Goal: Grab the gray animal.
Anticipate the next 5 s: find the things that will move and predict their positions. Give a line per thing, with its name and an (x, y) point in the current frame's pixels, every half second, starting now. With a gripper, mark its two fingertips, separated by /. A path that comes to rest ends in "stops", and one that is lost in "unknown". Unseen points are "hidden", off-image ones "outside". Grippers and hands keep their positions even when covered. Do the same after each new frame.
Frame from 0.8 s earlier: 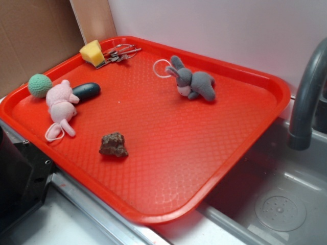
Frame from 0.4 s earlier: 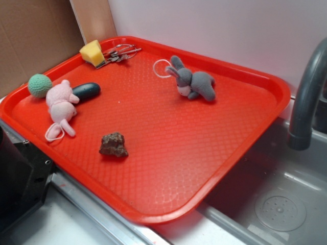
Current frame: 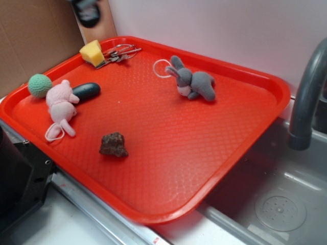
gray plush bunny: (192, 82) (192, 82) (188, 83) (178, 86) (172, 87) (170, 89) (172, 87) (171, 86) stops
robot's right gripper: (88, 14)/(100, 31) (168, 46)/(160, 70) (202, 82)/(191, 107) (203, 94)/(196, 119) (169, 55)/(165, 78) (173, 56)/(168, 77) (162, 67)/(154, 92) (166, 59)/(161, 81) (166, 58)/(161, 80) (166, 59)/(161, 80) (143, 84)/(138, 107)

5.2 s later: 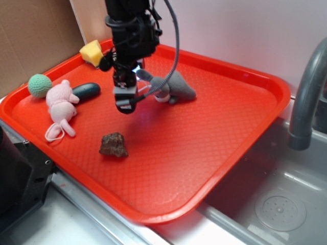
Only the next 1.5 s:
gray plush bunny: (168, 86) (179, 86) (169, 81) (113, 44)
robot's right gripper: (144, 88)/(139, 112) (172, 90)/(171, 114) (183, 91)/(182, 109) (112, 54)/(121, 72)

